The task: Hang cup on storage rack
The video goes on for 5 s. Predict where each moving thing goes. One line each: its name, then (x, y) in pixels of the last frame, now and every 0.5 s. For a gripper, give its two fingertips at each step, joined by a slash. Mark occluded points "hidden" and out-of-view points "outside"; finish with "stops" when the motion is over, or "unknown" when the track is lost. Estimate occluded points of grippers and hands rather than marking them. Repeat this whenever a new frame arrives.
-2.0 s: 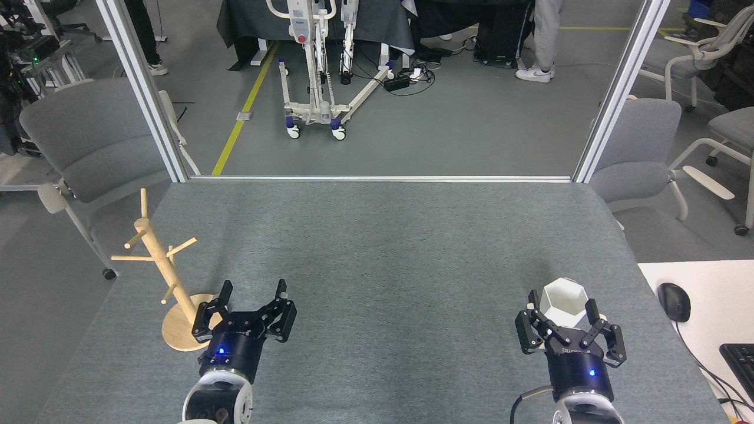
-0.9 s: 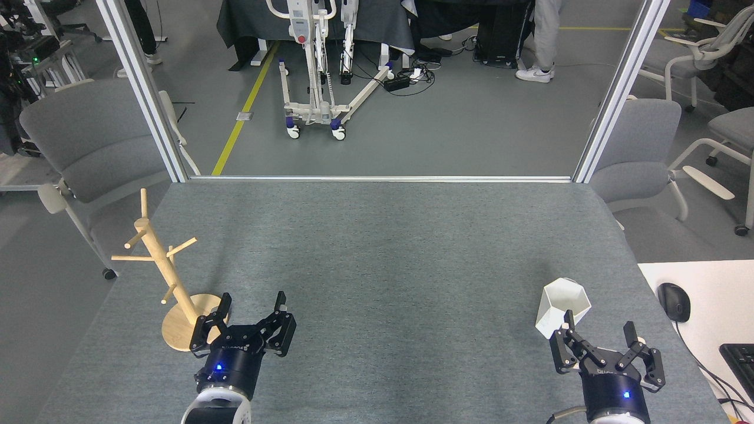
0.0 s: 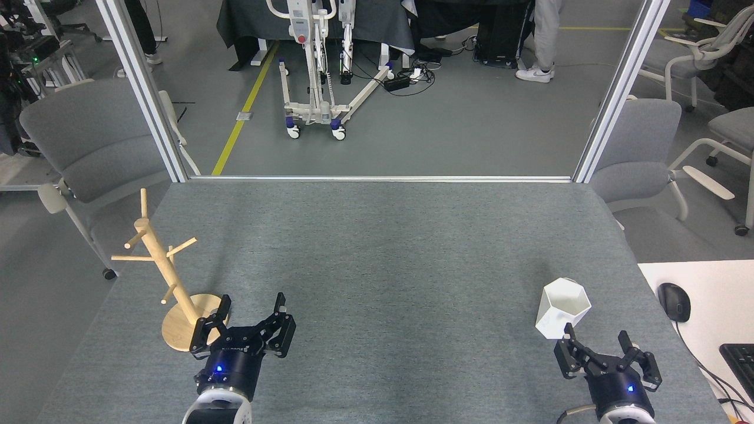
robot's right gripper: (618, 334)/(568, 329) (609, 323)/(561, 318) (601, 319)/(554, 315) (594, 316)/(548, 312) (589, 308)/(543, 305) (583, 305)/(538, 302) (581, 306)/(536, 303) (581, 305)/(536, 302) (582, 306)/(538, 302) (584, 300)/(540, 297) (583, 298)/(539, 294)

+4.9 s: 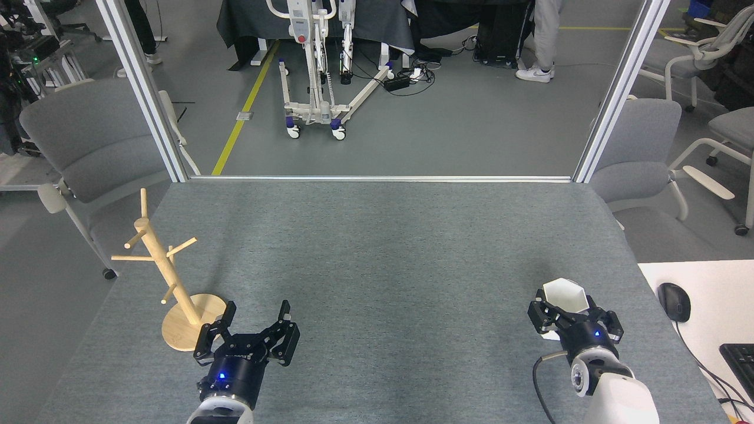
white hexagonal cup: (562, 310) (562, 309) (561, 309) (559, 307) (558, 306) (564, 287) (578, 251) (526, 223) (456, 225) (431, 232) (414, 243)
robot's left gripper: (228, 300)/(278, 297) (230, 296)/(279, 294) (230, 296)/(280, 295) (230, 296)/(280, 295) (230, 296)/(280, 294) (233, 297)/(282, 294) (232, 294)/(282, 292) (236, 293)/(286, 292) (284, 286)/(335, 294) (336, 275)/(386, 297) (374, 263)/(419, 293)
robot's right gripper: (583, 299)/(539, 295) (581, 297)/(537, 293) (579, 296)/(537, 293) (571, 291)/(540, 289) (560, 289)/(548, 288) (561, 269)/(560, 269) (578, 230)/(578, 230) (529, 196)/(529, 196) (450, 204)/(450, 204) (431, 211)/(431, 211) (414, 222)/(414, 222)

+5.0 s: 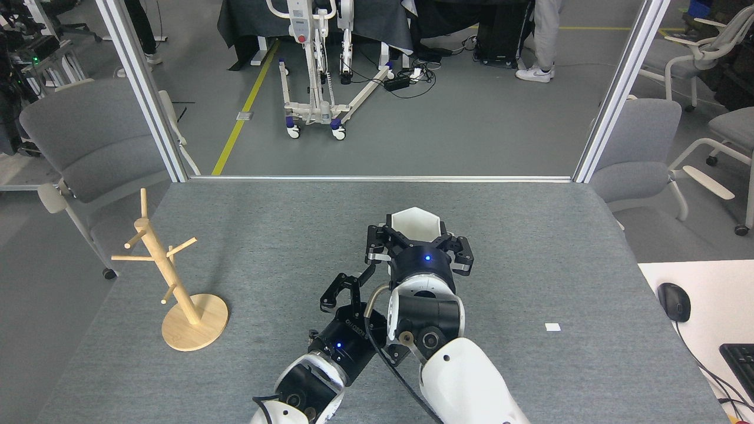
white hexagonal cup: (415, 243) (410, 245) (402, 246) (396, 249) (389, 254) (380, 259) hidden hidden (218, 377) (155, 391) (106, 375)
robot's left gripper: (372, 262)/(417, 291) (381, 266)/(426, 298) (382, 263)/(425, 293) (364, 247)/(406, 273) (391, 253)/(391, 253) (390, 262)/(390, 262) (360, 277)/(360, 277) (313, 340)/(313, 340) (227, 373)/(227, 373) (164, 379)/(164, 379) (115, 367)/(115, 367)
robot's right gripper: (414, 222)/(414, 222) (410, 225)/(410, 225) (401, 228)/(401, 228) (399, 232)/(399, 232) (383, 243)/(383, 243) (405, 256)/(349, 248) (387, 253)/(330, 247) (425, 198)/(365, 185) (584, 185)/(531, 177) (598, 264)/(547, 264) (587, 304)/(537, 305)

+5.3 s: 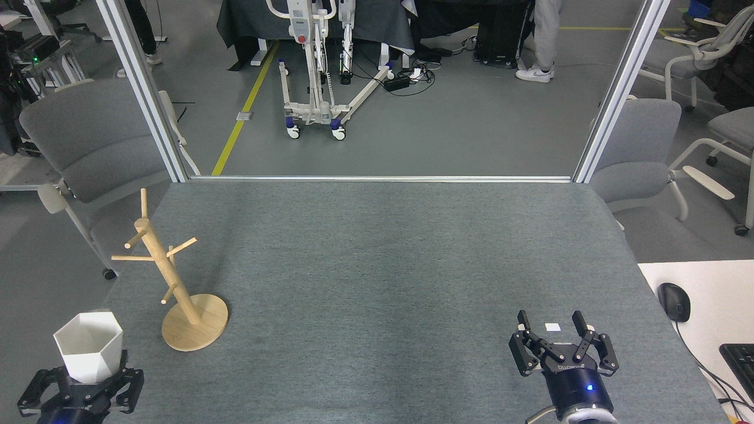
white hexagonal cup: (91, 347) (66, 318) (61, 291) (71, 280) (97, 276) (106, 277) (121, 281) (129, 287) (133, 292) stops
robot's left gripper: (97, 341)/(97, 341) (72, 311)/(72, 311) (67, 287)/(67, 287) (76, 276)/(76, 276) (101, 273)/(101, 273) (108, 274)/(108, 274) (116, 277)/(129, 279) (99, 280)/(152, 287) (117, 297)/(170, 302) (156, 321)/(204, 325) (248, 294)/(294, 298)
robot's right gripper: (572, 315)/(522, 316) (570, 312)/(520, 313) (572, 309)/(522, 310) (575, 289)/(525, 290) (574, 279)/(524, 280) (574, 278)/(523, 279) (572, 281)/(521, 282) (571, 281)/(520, 283) (571, 281)/(521, 283) (566, 284)/(516, 286) (562, 285)/(513, 288)

